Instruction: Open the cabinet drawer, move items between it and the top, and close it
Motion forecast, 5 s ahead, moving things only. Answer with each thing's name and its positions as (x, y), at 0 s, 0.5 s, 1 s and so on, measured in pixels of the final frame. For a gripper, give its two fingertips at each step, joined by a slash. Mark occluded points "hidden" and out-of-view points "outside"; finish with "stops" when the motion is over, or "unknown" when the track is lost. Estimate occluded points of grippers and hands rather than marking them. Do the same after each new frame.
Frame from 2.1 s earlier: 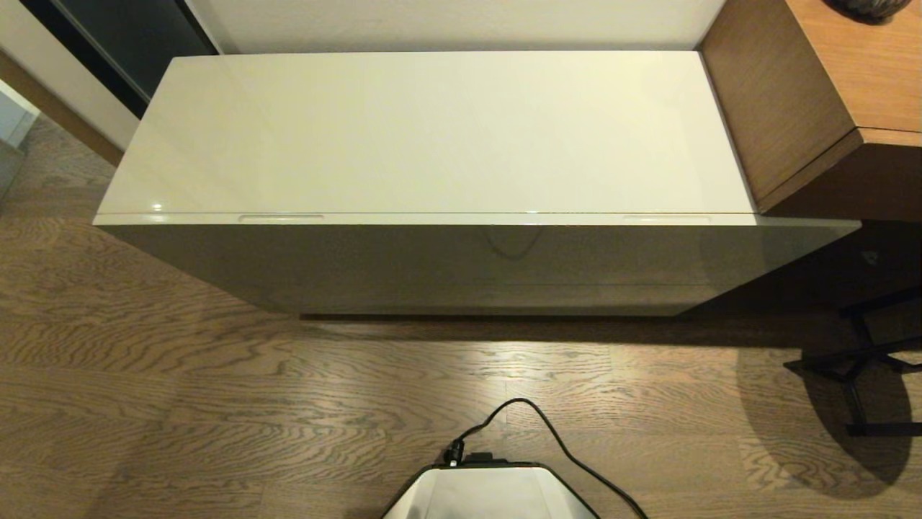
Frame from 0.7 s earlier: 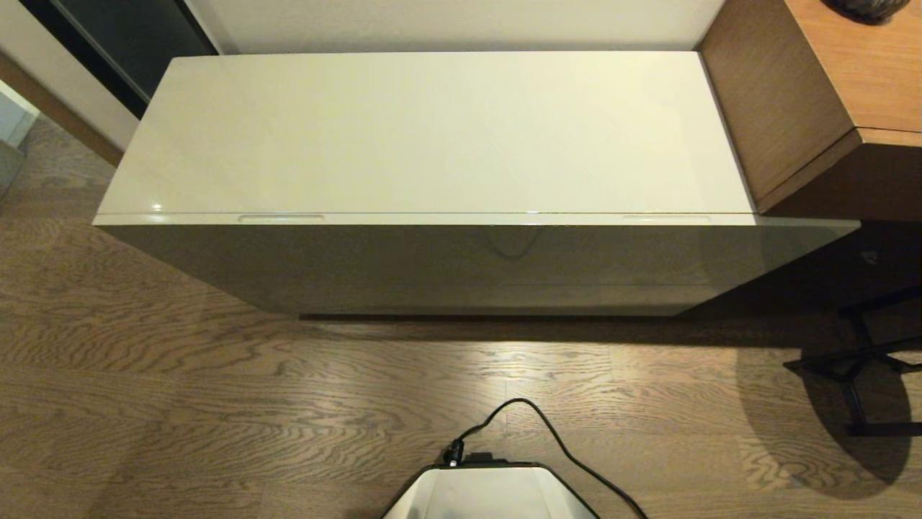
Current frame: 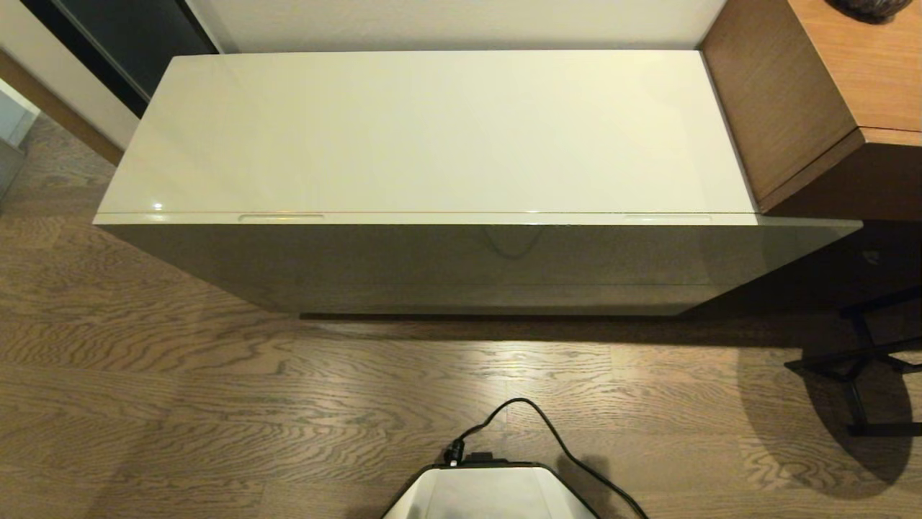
glossy cream cabinet drawer: (477, 248) (477, 248) (477, 248) (477, 248) (477, 248) (477, 248) (477, 248) (477, 252) (475, 265) (475, 291) (475, 320)
white slippers in plastic wrap: hidden hidden hidden hidden hidden hidden hidden hidden (604, 248) (614, 291) (623, 343)
green and brown drink mix bag: hidden hidden hidden hidden hidden hidden hidden hidden hidden (595, 246) (599, 285)
robot's right gripper: outside (816, 224)/(817, 225) (720, 184)/(722, 185) (683, 216)/(684, 217) (674, 223)/(675, 224) (675, 217)/(676, 217) (666, 219)/(668, 220) (660, 251)/(662, 251) (668, 287)/(669, 288) (718, 335)/(720, 336) (887, 452)/(890, 454)

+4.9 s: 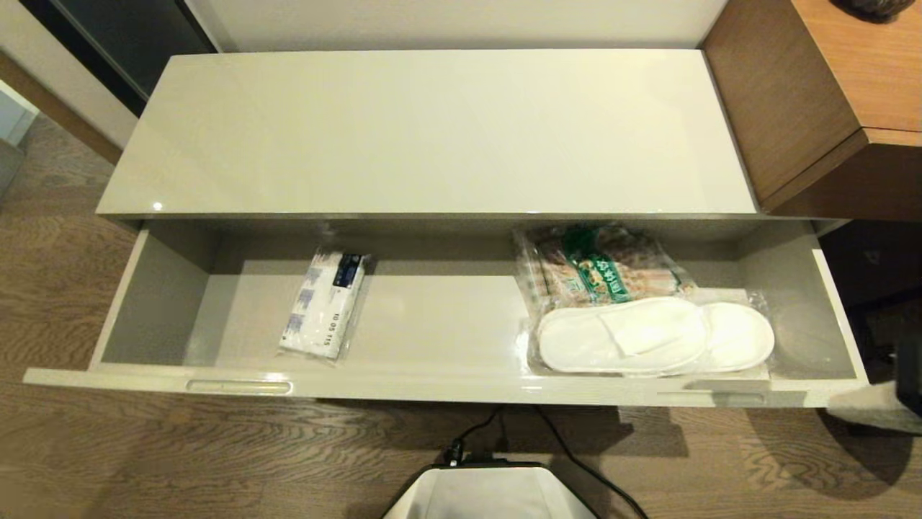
glossy cream cabinet drawer: (475, 314) (475, 335) stops
white slippers in plastic wrap: (621, 337) (628, 360) stops
green and brown drink mix bag: (599, 280) (599, 301) stops
robot's right gripper: (824, 410)/(827, 412) outside outside outside (910, 430)/(912, 431) (857, 383)/(858, 385) (796, 342)/(798, 344) (725, 322)/(726, 323) (720, 344)/(728, 348) (687, 321)/(728, 352) (678, 317)/(728, 356)

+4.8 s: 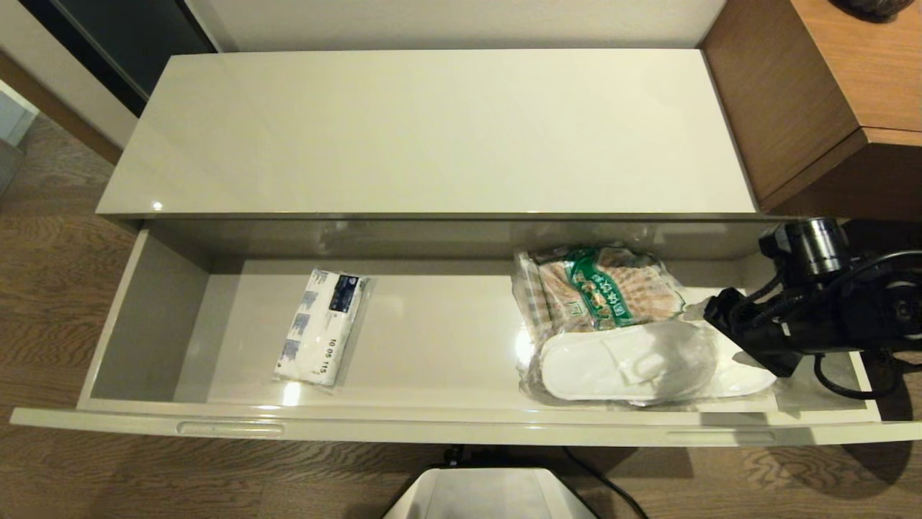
white slippers in plastic wrap: (628, 362) (628, 362) (628, 362) (626, 367) (623, 372) (620, 375) (610, 377) (602, 381) (595, 384) (592, 384) (585, 382)
robot's right gripper: (681, 318)/(728, 355) (681, 316)/(733, 357) (687, 318)/(742, 363) (681, 334)/(737, 378) (667, 350)/(723, 393) (661, 358)/(718, 400) (649, 365)/(706, 405) (642, 373)/(701, 411) (637, 382)/(691, 416) (648, 392)/(672, 407) (657, 393)/(661, 396)

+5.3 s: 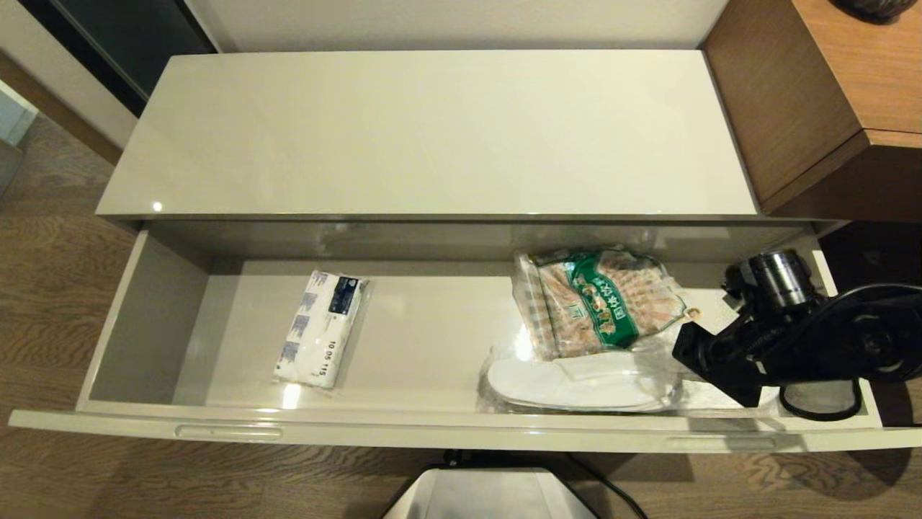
white slippers in plastic wrap: (585, 381) (598, 341) (644, 284) (653, 188) (639, 134) (623, 148) stops
robot's right gripper: (661, 370)/(665, 373) (679, 328)/(682, 331) (744, 263)/(748, 267) (830, 106)/(833, 111) (718, 122)/(722, 124) (690, 132)/(731, 142) (733, 81)/(804, 101) (699, 200)/(740, 217) (676, 273)/(678, 274) (661, 275)/(682, 286) (655, 255)/(702, 282)

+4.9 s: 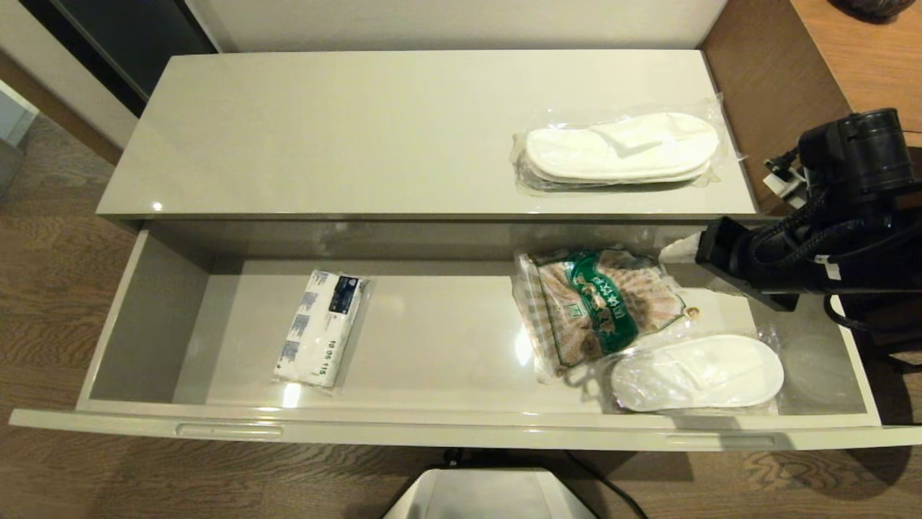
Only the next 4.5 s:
robot's right gripper: (655, 259)/(701, 285) (658, 251)/(713, 284) (656, 259)/(719, 292) (658, 250)/(720, 285) (630, 257)/(693, 285) (606, 304)/(669, 325) (602, 301)/(664, 324) (598, 307)/(655, 323) (583, 287)/(640, 296) (565, 298)/(623, 298)

